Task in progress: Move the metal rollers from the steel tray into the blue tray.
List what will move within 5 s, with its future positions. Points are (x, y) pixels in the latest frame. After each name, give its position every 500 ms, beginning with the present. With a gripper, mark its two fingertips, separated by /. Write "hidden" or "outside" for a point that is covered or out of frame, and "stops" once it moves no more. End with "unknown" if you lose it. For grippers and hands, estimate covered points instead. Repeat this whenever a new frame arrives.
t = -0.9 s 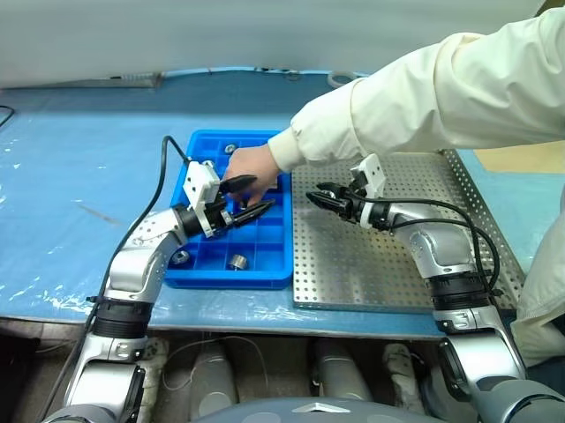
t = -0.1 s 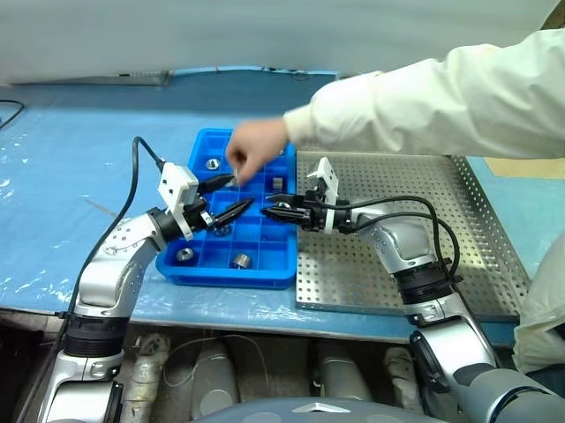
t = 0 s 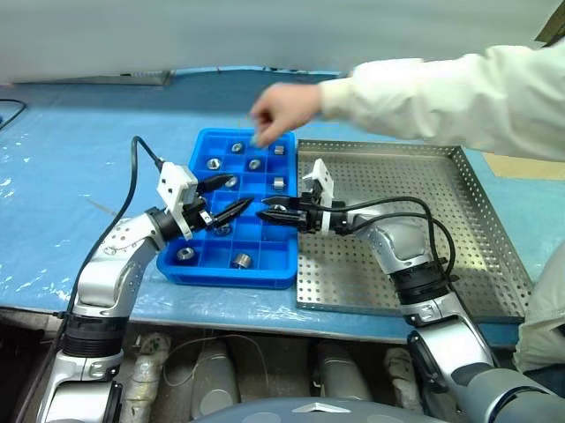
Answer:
metal roller: (277, 211) (267, 206) (256, 202) hidden hidden hidden (246, 206) hidden hidden hidden hidden
metal roller: (257, 141) hidden hidden hidden hidden (357, 232) (372, 236) (373, 237) (366, 235) stops
left gripper: (253, 198)/(234, 175) (249, 202)/(230, 180) (245, 206)/(226, 184) (266, 204)/(249, 181) (284, 204)/(270, 180) (292, 200)/(280, 174) (286, 198)/(272, 173) (282, 198)/(269, 172) (281, 199)/(267, 173) (282, 197)/(268, 172) (289, 197)/(275, 172)
right gripper: (256, 213)/(261, 200) (246, 207)/(258, 188) (237, 200)/(255, 176) (281, 201)/(296, 183) (317, 214)/(330, 201) (343, 210)/(350, 204) (343, 203)/(359, 191) (341, 202)/(357, 190) (339, 205)/(350, 196) (339, 207)/(351, 197) (343, 216)/(364, 197)

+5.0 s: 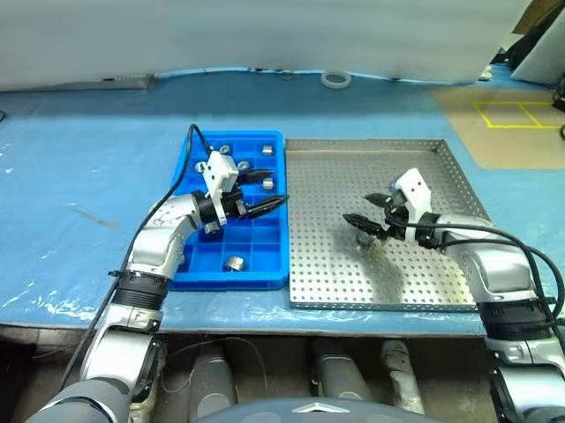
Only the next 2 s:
metal roller: (365, 235) (360, 225) (339, 224) (308, 228) (282, 231)
left gripper: (289, 197)/(275, 172) (286, 197)/(272, 172) (277, 200)/(262, 176) (263, 207)/(246, 184) (255, 207)/(236, 185)
right gripper: (343, 216)/(364, 197) (348, 224)/(362, 211) (330, 228)/(341, 213) (296, 230)/(305, 206) (271, 227)/(280, 198)

